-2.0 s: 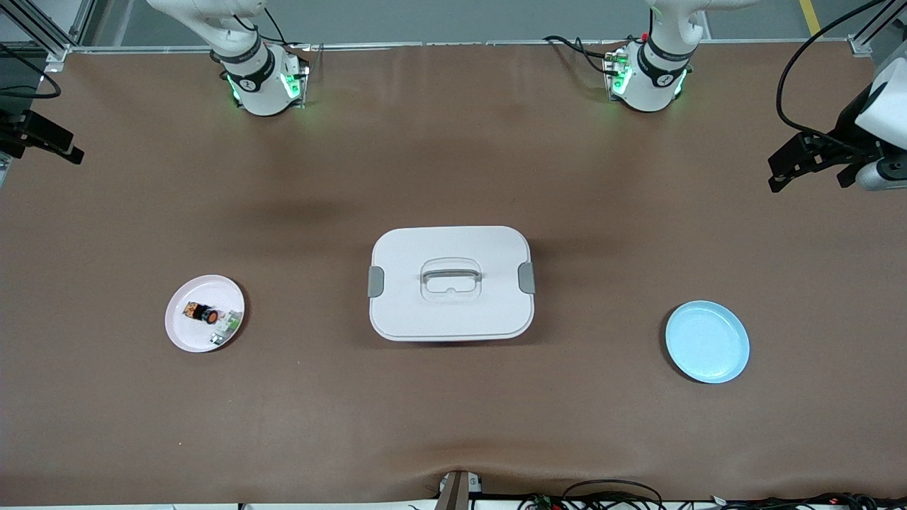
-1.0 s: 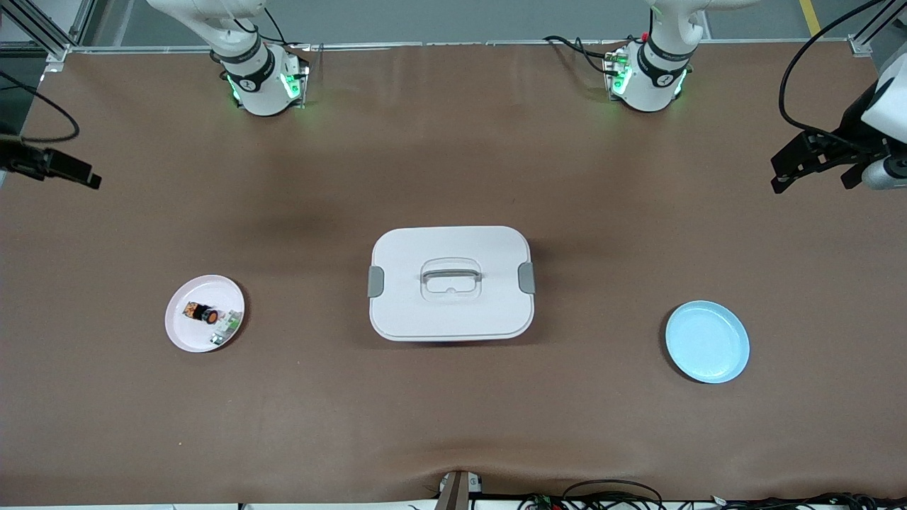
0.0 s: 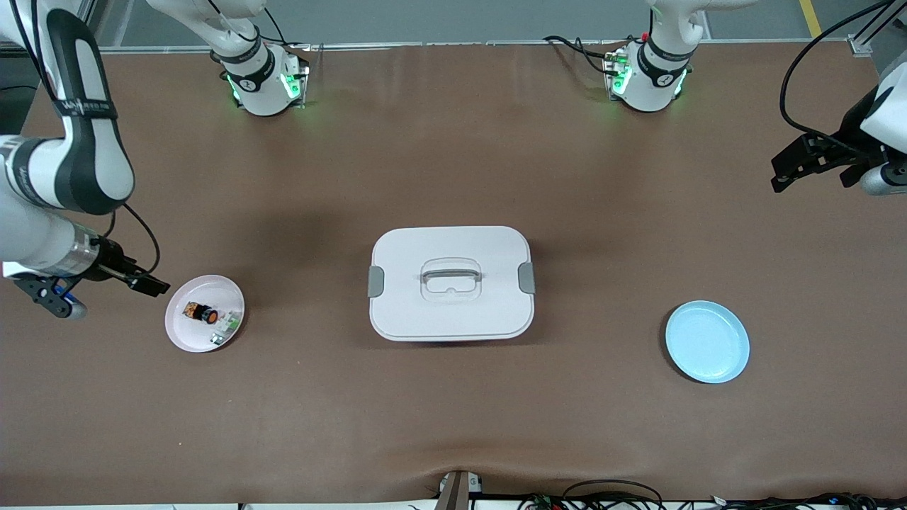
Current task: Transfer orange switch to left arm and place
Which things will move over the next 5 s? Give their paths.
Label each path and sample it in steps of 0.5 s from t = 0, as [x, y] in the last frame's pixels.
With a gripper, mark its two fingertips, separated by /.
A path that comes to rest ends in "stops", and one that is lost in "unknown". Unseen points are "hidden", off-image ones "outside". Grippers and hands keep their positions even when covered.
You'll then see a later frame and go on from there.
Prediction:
orange and black switch: [201, 313] [201, 313] [201, 313] [201, 313] [201, 313] [201, 313] [201, 313] [201, 313] [198, 307] [189, 292] [201, 274]
robot's right gripper: [134, 266]/[165, 289] [159, 278]/[184, 304] [159, 289]/[189, 309] [172, 298]/[202, 316] [180, 304]/[210, 320] [181, 306]/[212, 320] [183, 304]/[215, 317] [189, 306]/[213, 316] [190, 303]/[214, 313] [178, 281]/[203, 291] [189, 266]/[210, 278]

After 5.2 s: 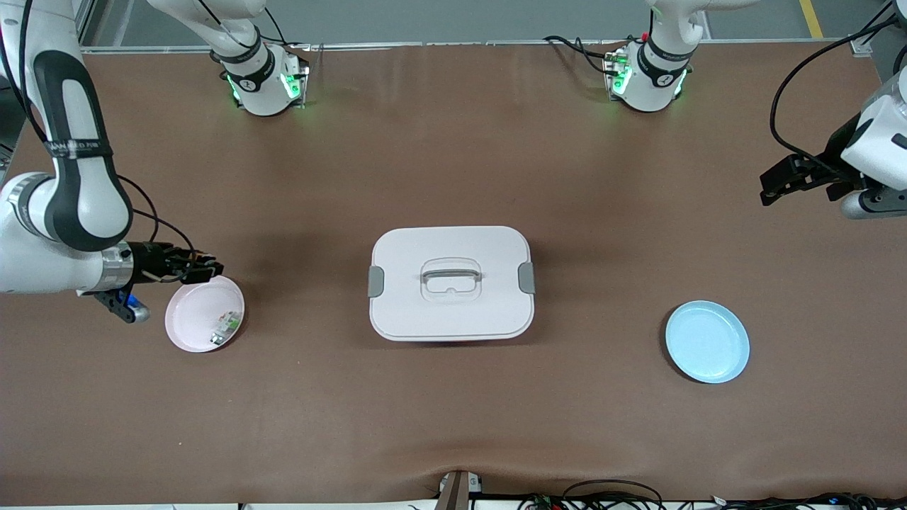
orange and black switch: [210, 268] [249, 247] [280, 239] [325, 233] [370, 227] [415, 221] [430, 220] [444, 218] stops
robot's left gripper: [766, 200]/[826, 196] [761, 202]/[821, 198] [754, 213]/[813, 209] [692, 208]/[747, 210] [592, 197]/[645, 202] [523, 199]/[573, 210] [480, 195]/[529, 207] [454, 178]/[503, 192] [449, 186]/[497, 199] [441, 197]/[485, 207] [439, 202]/[475, 210]
robot's right gripper: [200, 254]/[220, 268] [250, 233]/[263, 255] [287, 224]/[294, 253] [348, 224]/[351, 259] [398, 205]/[397, 245] [426, 202]/[422, 242] [448, 192]/[442, 234] [457, 199]/[451, 240] stops

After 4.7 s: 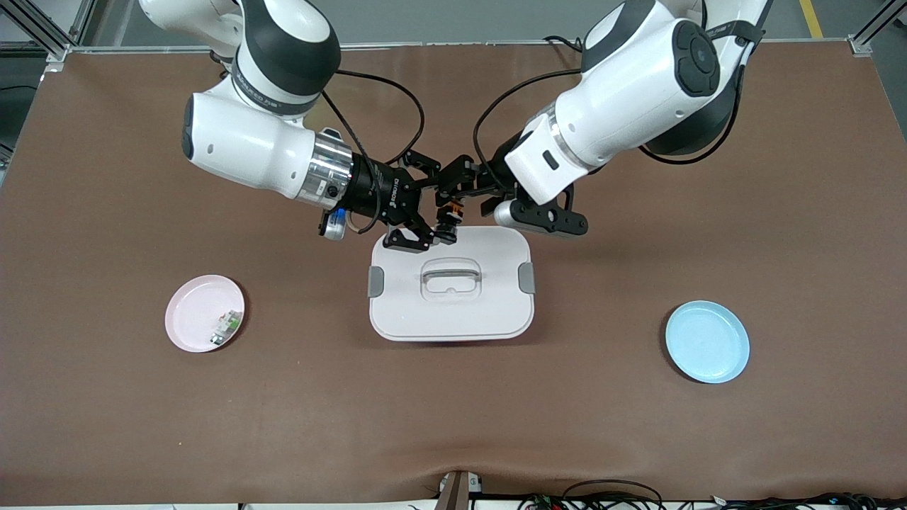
orange and black switch: [449, 220] [449, 220] [449, 220] [449, 220] [452, 225] [469, 245] [523, 278] [607, 316] [658, 324] [695, 327] [710, 327]
robot's left gripper: [439, 199]/[481, 208] [440, 203]/[473, 211] [439, 205]/[465, 211] [441, 205]/[458, 210] [440, 207]/[458, 212] [451, 217]/[468, 222] [519, 267]/[536, 270] [599, 309]/[614, 307] [653, 319]/[668, 315] [684, 324]/[698, 319] [705, 322]/[719, 319]
robot's right gripper: [460, 197]/[455, 238] [461, 197]/[456, 238] [461, 197]/[456, 238] [461, 197]/[456, 238] [460, 198]/[455, 240] [457, 194]/[449, 248] [436, 190]/[439, 241] [356, 194]/[377, 234] [259, 218]/[293, 242] [169, 241]/[207, 252] [119, 254]/[163, 260]

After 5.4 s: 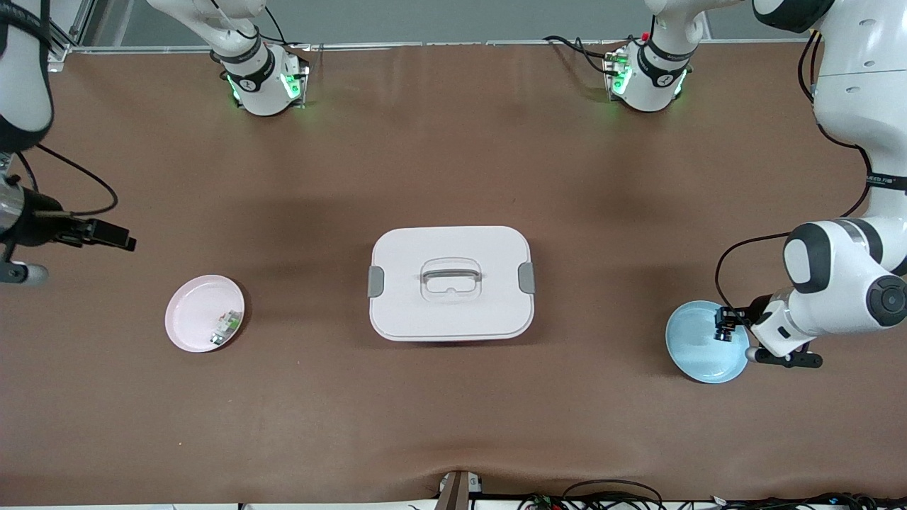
robot's left gripper: [718, 320]/[731, 322] [724, 333]/[737, 341] [717, 331]/[729, 342] [710, 325]/[741, 352] [736, 315]/[775, 339] [741, 314]/[785, 330] [734, 314]/[780, 314] [745, 286]/[794, 280] [776, 255]/[831, 248] [802, 225]/[866, 218] [792, 176]/[857, 167]
robot's right gripper: [83, 240]/[131, 244] [61, 195]/[113, 197] [77, 155]/[128, 157] [64, 152]/[117, 154] [37, 162]/[94, 164] [26, 178]/[85, 179] [16, 177]/[75, 178] stops

